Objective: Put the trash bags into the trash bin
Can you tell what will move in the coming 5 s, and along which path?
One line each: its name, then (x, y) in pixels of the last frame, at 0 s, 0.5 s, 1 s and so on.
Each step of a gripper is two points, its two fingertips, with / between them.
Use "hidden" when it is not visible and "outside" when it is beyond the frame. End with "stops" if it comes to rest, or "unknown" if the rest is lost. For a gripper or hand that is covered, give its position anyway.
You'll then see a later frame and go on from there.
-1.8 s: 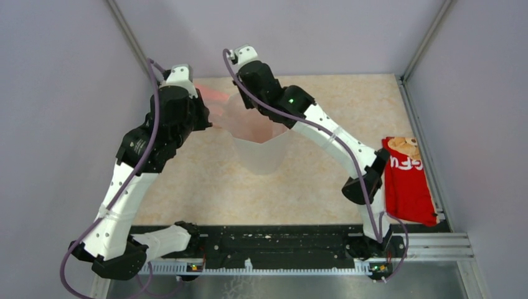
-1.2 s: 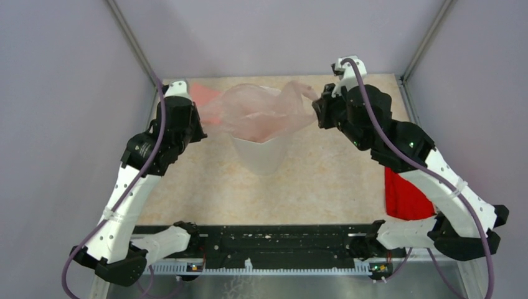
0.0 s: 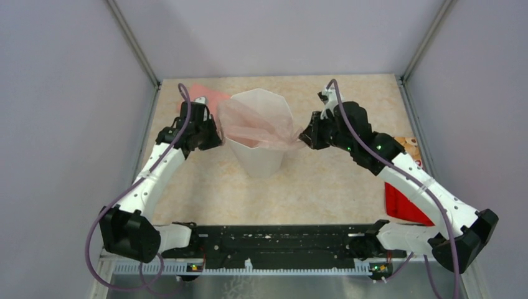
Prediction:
robot's left gripper: (220, 142)/(220, 142) (222, 140)/(222, 140) (218, 138)/(218, 138) (217, 136)/(217, 136) (218, 136)/(218, 136) (218, 136)/(218, 136) (218, 136)/(218, 136) (216, 135)/(216, 135) (217, 133)/(217, 133) stops
robot's right gripper: (300, 136)/(301, 135) (298, 154)/(298, 154) (299, 138)/(317, 133) (278, 133)/(292, 120) (254, 146)/(260, 136) (256, 142)/(257, 140) (250, 149)/(250, 148) (255, 166)/(255, 165) (255, 171)/(261, 160) (246, 145)/(256, 125) (244, 133)/(250, 123)

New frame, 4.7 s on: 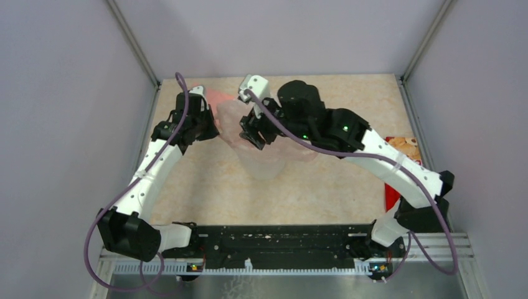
translucent pink trash bag: (262, 131) (262, 131) (262, 131) (262, 124) (259, 119) (258, 118) (257, 118) (258, 119) stops
robot's left gripper: (217, 131)/(217, 131) (217, 129)/(217, 129) (217, 128)/(217, 128) (218, 124)/(218, 124) (220, 121)/(220, 121) (223, 133)/(223, 133) (225, 141)/(225, 141) stops
robot's right gripper: (240, 134)/(250, 118) (249, 124)/(252, 119) (248, 124)/(255, 114) (262, 95)/(262, 95) (266, 84)/(266, 83) (268, 86)/(269, 86) (265, 88)/(279, 83) (260, 85)/(284, 72) (244, 136)/(259, 110) (263, 129)/(266, 124) (304, 122)/(304, 121)

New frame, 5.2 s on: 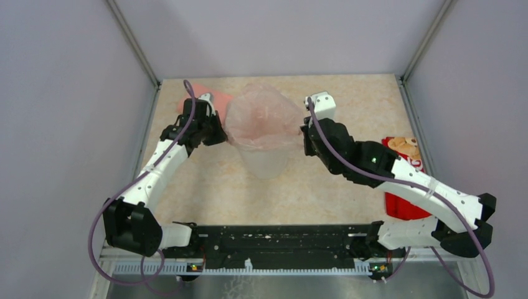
robot's right gripper: (305, 131)/(306, 131) (303, 141)/(309, 140) (300, 141)/(317, 137) (297, 144)/(320, 135) (280, 116)/(302, 107) (297, 105)/(298, 105) (303, 95)/(303, 95) (299, 110)/(300, 110) (296, 118)/(297, 118) (298, 119)/(308, 119) (307, 124)/(321, 124)

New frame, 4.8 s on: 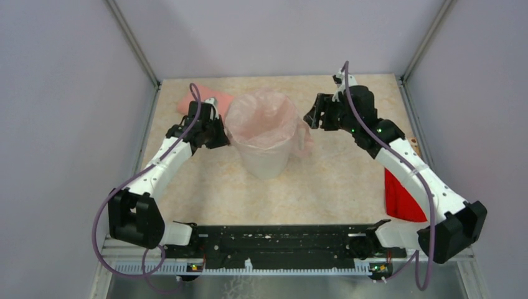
translucent pink trash bag: (266, 125) (276, 125) (281, 127) (282, 128) stops
white plastic trash bin: (263, 135) (275, 136) (280, 136) stops
robot's left gripper: (229, 142)/(229, 142) (244, 149)/(244, 149) (250, 152)/(250, 152) (247, 153)/(247, 153) (245, 156)/(245, 156) (247, 163)/(247, 163) (248, 169)/(248, 169) (245, 167)/(249, 167) (240, 159)/(245, 158) (240, 154)/(247, 153) (243, 154)/(250, 153)
robot's right gripper: (305, 117)/(320, 117) (307, 141)/(319, 141) (319, 134)/(322, 135) (323, 146)/(324, 146) (322, 149)/(322, 149) (323, 155)/(323, 155) (324, 157)/(324, 157) (325, 153)/(330, 154) (325, 123)/(345, 125) (300, 99)/(325, 95) (272, 122)/(291, 115)

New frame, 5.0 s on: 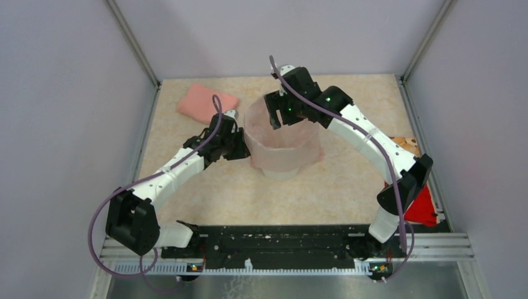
robot's right gripper: (272, 122)/(291, 115) (272, 138)/(288, 131) (274, 148)/(288, 141) (275, 147)/(287, 142) (277, 152)/(287, 147) (278, 156)/(287, 150) (277, 158)/(287, 153) (277, 162)/(286, 157) (276, 164)/(285, 159) (277, 167)/(286, 162) (277, 168)/(286, 163)

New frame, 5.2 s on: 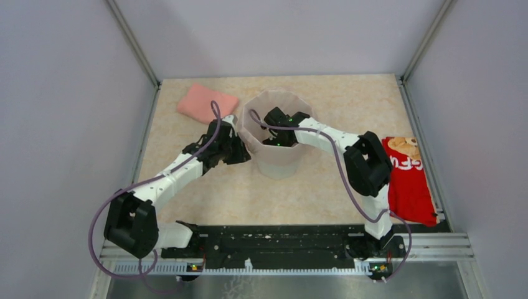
robot's left gripper: (244, 158)/(250, 157) (244, 158)/(250, 157) (242, 155)/(248, 154) (241, 155)/(247, 154) (241, 155)/(247, 154) (242, 155)/(248, 154) (242, 155)/(248, 154) (242, 155)/(248, 155) (240, 153)/(247, 152) (235, 148)/(242, 147) (221, 130)/(232, 129)
robot's right gripper: (277, 169)/(286, 164) (278, 172)/(287, 167) (278, 171)/(288, 166) (277, 167)/(287, 162) (277, 165)/(287, 161) (277, 162)/(287, 157) (274, 159)/(283, 155) (274, 152)/(284, 148) (274, 147)/(284, 143) (272, 133)/(283, 128) (286, 111)/(307, 104)

